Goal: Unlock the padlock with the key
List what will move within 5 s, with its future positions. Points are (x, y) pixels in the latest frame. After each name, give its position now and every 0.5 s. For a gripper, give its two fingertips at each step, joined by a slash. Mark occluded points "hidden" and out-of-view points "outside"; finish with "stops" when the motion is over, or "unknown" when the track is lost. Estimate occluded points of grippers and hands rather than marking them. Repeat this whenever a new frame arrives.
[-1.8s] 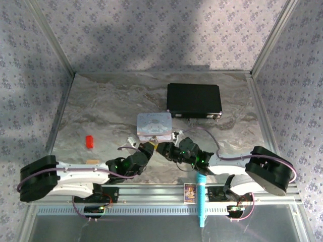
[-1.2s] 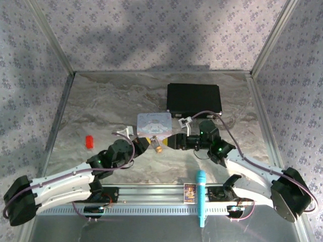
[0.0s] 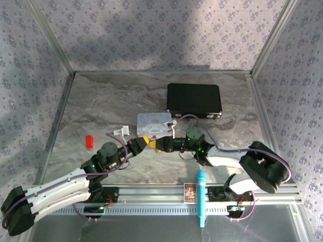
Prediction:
brass padlock: (157, 146) (157, 146) (157, 146) (157, 146) hidden hidden hidden (165, 144) (165, 143) (166, 143) hidden
small silver key: hidden hidden (165, 145) (172, 148) (172, 149) (172, 151) (170, 150) (170, 147) stops
robot's left gripper: (148, 139)/(148, 139) (141, 143)/(148, 138) (143, 146)/(152, 143) (152, 146)/(160, 142) (155, 145)/(161, 143) (156, 146)/(159, 145) (161, 145)/(163, 144) (164, 142)/(164, 140) (164, 139)/(165, 138) (164, 140)/(165, 139) (164, 142)/(164, 141)
robot's right gripper: (151, 144)/(151, 144) (152, 143)/(153, 143) (168, 145)/(168, 145) (174, 149)/(174, 149) (176, 150)/(176, 150) (174, 152)/(174, 152) (173, 152)/(173, 152) (173, 148)/(173, 148) stops

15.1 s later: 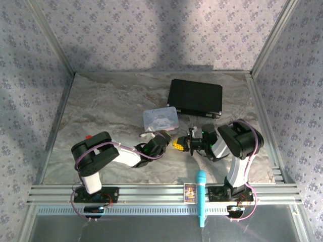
brass padlock: (169, 140) (169, 141) (169, 147) (169, 147) (169, 147) (168, 148) (168, 148) (168, 148) (168, 148) (167, 148) (166, 154)
small silver key: (172, 142) (171, 142) (176, 143) (175, 146) (174, 149) (176, 151) hidden hidden hidden hidden hidden
pale blue tin box: (161, 122) (161, 122) (164, 127) (164, 127) (164, 128) (165, 128) (166, 129) (166, 129) (166, 129) (166, 129) (161, 131)
robot's left gripper: (168, 137)/(169, 136) (168, 137)/(169, 136) (168, 144)/(169, 142) (168, 144)/(169, 143) (168, 145)/(169, 143) (167, 146)/(168, 145) (168, 146)/(169, 145) (167, 147)/(168, 145) (166, 147)/(167, 146) (166, 146)/(167, 144) (165, 151)/(166, 150)
robot's right gripper: (173, 143)/(173, 143) (173, 142)/(173, 143) (177, 142)/(178, 144) (174, 152)/(174, 152) (175, 150)/(178, 152) (177, 152)/(184, 148) (171, 154)/(175, 150) (171, 151)/(171, 151) (170, 151)/(171, 151) (172, 149)/(180, 147) (176, 141)/(185, 142)

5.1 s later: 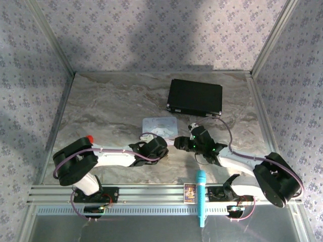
brass padlock: (166, 156) (159, 159) hidden hidden hidden hidden hidden hidden hidden hidden (153, 157)
pale blue tin box: (160, 131) (156, 132) (153, 132) (151, 132) stops
robot's left gripper: (164, 151)/(165, 150) (157, 154)/(159, 153) (151, 155)/(154, 154) (150, 155)/(154, 155) (150, 157)/(154, 157) (151, 157)/(155, 158) (156, 159)/(159, 159) (152, 158)/(154, 159) (150, 157)/(156, 159) (149, 149)/(167, 153) (125, 145)/(144, 143)
robot's right gripper: (176, 141)/(185, 142) (171, 128)/(181, 130) (163, 132)/(173, 133) (161, 130)/(171, 132) (161, 130)/(171, 132) (162, 130)/(171, 131) (162, 130)/(171, 131) (161, 130)/(170, 132) (161, 130)/(170, 131) (161, 128)/(174, 130) (162, 139)/(176, 138)

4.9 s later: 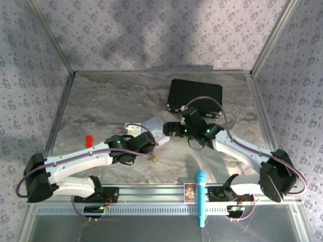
brass padlock: (153, 157) (153, 158) (153, 158) (154, 157) (155, 156) (157, 155) hidden hidden hidden hidden (161, 147)
pale blue tin box: (151, 134) (151, 135) (151, 135) (151, 134) (151, 133) (154, 131) (154, 131) (154, 130) (154, 129) (152, 126) (150, 123)
robot's left gripper: (128, 144)/(148, 143) (123, 142)/(141, 138) (123, 141)/(141, 137) (120, 137)/(139, 134) (131, 131)/(146, 140) (141, 134)/(151, 145) (142, 134)/(150, 142) (142, 134)/(150, 142) (141, 133)/(149, 141) (132, 126)/(143, 135) (126, 120)/(138, 128)
robot's right gripper: (165, 128)/(180, 129) (153, 154)/(164, 152) (152, 156)/(161, 155) (155, 156)/(158, 156) (158, 156)/(158, 156) (160, 154)/(160, 154) (161, 150)/(161, 150) (162, 145)/(162, 145) (167, 144)/(167, 144) (171, 149)/(171, 149) (169, 141)/(173, 143)

